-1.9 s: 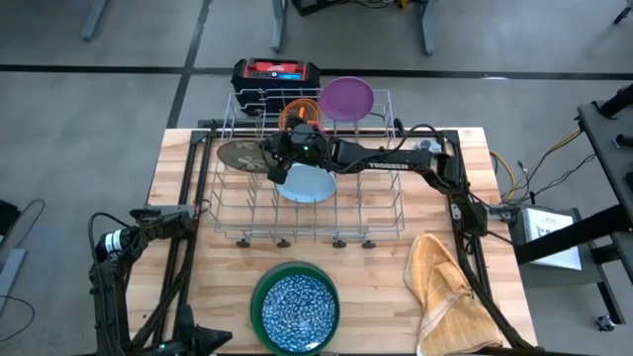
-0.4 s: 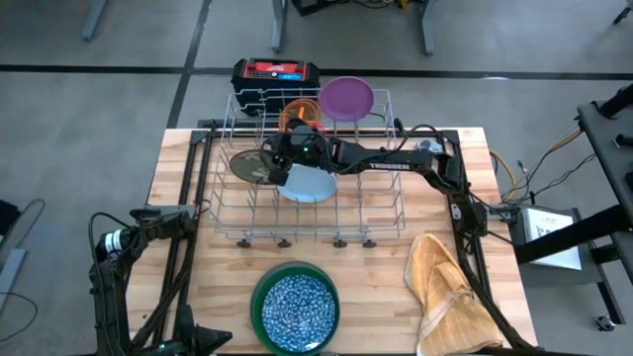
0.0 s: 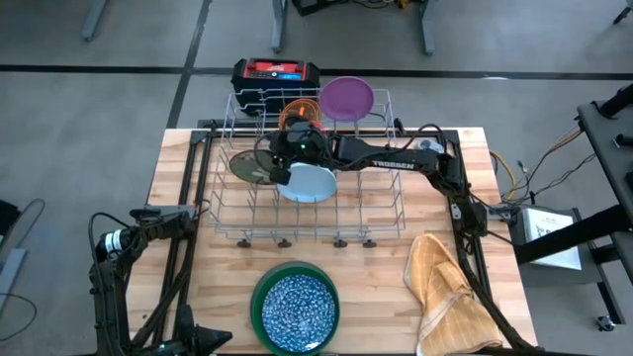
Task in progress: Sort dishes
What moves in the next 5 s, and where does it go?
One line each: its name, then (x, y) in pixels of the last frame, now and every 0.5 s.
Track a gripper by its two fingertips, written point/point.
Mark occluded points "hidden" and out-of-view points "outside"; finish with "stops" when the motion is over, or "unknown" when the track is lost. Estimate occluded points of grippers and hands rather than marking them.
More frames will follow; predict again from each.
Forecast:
robot's left gripper: (228, 338)/(228, 338) (228, 338)/(228, 338) (228, 338)/(228, 338) (228, 337)/(228, 337) (228, 337)/(228, 337) (229, 337)/(229, 337) (244, 322)/(244, 322) (263, 305)/(263, 305) (273, 330)/(273, 330) (278, 325)/(278, 325) (275, 323)/(275, 323)
robot's right gripper: (264, 149)/(267, 140) (277, 149)/(279, 145) (267, 148)/(267, 147) (274, 144)/(274, 142) (277, 156)/(279, 146) (281, 148)/(283, 141) (316, 186)/(318, 175) (351, 247)/(352, 236) (353, 287)/(356, 277) (338, 301)/(341, 290) (329, 307)/(332, 296)

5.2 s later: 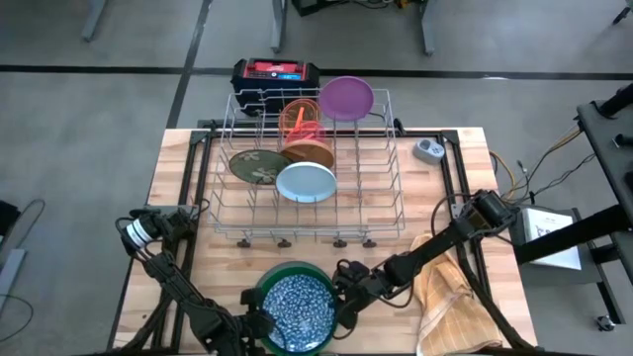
blue speckled plate: (299, 313) (298, 309) (296, 302) (295, 301) (292, 293) (299, 282) (309, 256) (302, 197) (288, 170) (276, 174) (265, 178)
robot's left gripper: (275, 323)/(275, 323) (280, 322)/(280, 322) (283, 319)/(283, 319) (286, 321)/(286, 321) (278, 333)/(278, 333) (265, 329)/(265, 329) (263, 308)/(263, 308) (260, 304)/(260, 304) (256, 305)/(256, 305) stops
robot's right gripper: (329, 306)/(333, 294) (328, 303)/(332, 293) (315, 301)/(319, 291) (312, 287)/(313, 286) (313, 278)/(313, 278) (318, 269)/(318, 269) (331, 251)/(331, 250) (332, 184)/(332, 183) (304, 162)/(304, 162) (283, 170)/(283, 169) (282, 174)/(283, 173)

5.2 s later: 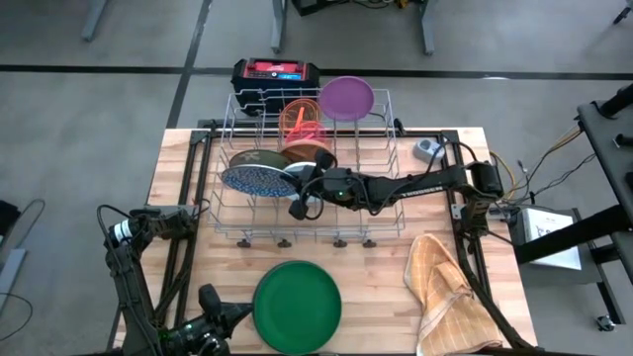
blue speckled plate: (260, 180) (260, 188) stops
robot's left gripper: (254, 306)/(254, 306) (254, 306)/(254, 306) (254, 306)/(254, 306) (253, 306)/(253, 306) (247, 314)/(247, 314) (241, 331)/(241, 331) (240, 335)/(240, 335) (240, 336)/(240, 336) (245, 335)/(245, 335) (270, 317)/(270, 317) (275, 333)/(275, 333)
robot's right gripper: (283, 174)/(283, 173) (281, 181)/(281, 180) (280, 186)/(281, 186) (279, 189)/(280, 189) (276, 187)/(277, 185) (275, 190)/(279, 181) (280, 189)/(285, 177) (296, 190)/(301, 178) (321, 206)/(325, 193) (347, 244)/(350, 231) (354, 268)/(356, 256)

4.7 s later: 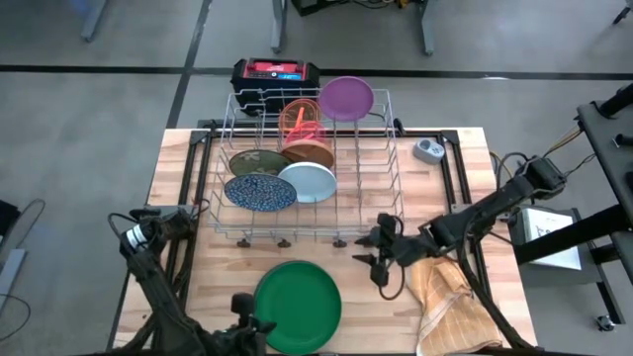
large green plate: (297, 308) (297, 308) (297, 308) (297, 308) (299, 309) (301, 310) (309, 312) (318, 315) (336, 290) (355, 190) (354, 108)
robot's left gripper: (276, 326)/(276, 326) (275, 330)/(275, 330) (268, 318)/(268, 318) (276, 325)/(276, 325) (285, 324)/(285, 324) (290, 324)/(290, 324) (294, 330)/(294, 330) (284, 336)/(284, 336) (274, 337)/(274, 337) (273, 332)/(273, 332) (269, 318)/(269, 318)
robot's right gripper: (352, 257)/(354, 244) (358, 275)/(359, 263) (362, 286)/(364, 274) (361, 300)/(365, 291) (340, 304)/(344, 294) (329, 301)/(332, 293) (332, 284)/(332, 284) (337, 280)/(337, 280) (360, 254)/(360, 254) (402, 165)/(402, 165) (410, 92)/(410, 92)

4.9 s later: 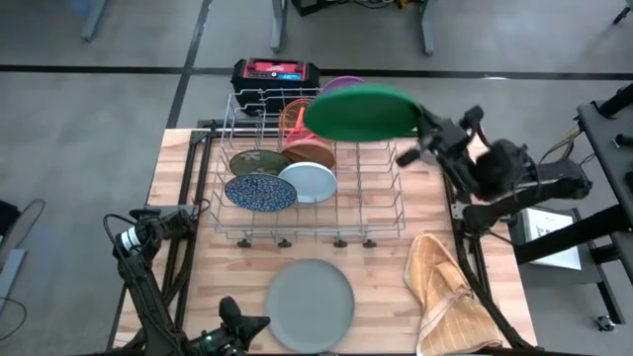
large green plate: (363, 114) (316, 84) (285, 82) (266, 96) (297, 70) (357, 24) (366, 77) (368, 105) (366, 113) stops
robot's left gripper: (270, 320)/(270, 320) (263, 305)/(263, 305) (262, 298)/(262, 298) (261, 306)/(261, 306) stops
robot's right gripper: (414, 104)/(414, 104) (365, 69)/(365, 69) (324, 58)/(324, 58) (301, 73)/(301, 73) (339, 45)/(339, 45) (402, 22)/(402, 22) (407, 78)/(407, 78) (397, 93)/(397, 93) (396, 98)/(396, 98) (395, 103)/(395, 103) (395, 104)/(395, 104)

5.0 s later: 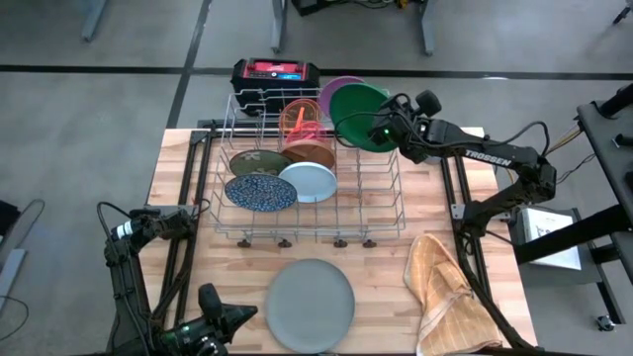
large green plate: (364, 117) (363, 109) (362, 104) (360, 99) (345, 110) (321, 170) (319, 190) (323, 198) (327, 205) stops
robot's right gripper: (395, 104)/(395, 104) (397, 96)/(397, 96) (399, 88)/(399, 88) (398, 85)/(398, 85) (392, 84)/(392, 84) (353, 150)/(353, 150) (350, 164)/(350, 164) (352, 174)/(352, 174) (353, 181)/(353, 181) (353, 182)/(354, 180) (351, 185)/(354, 180)

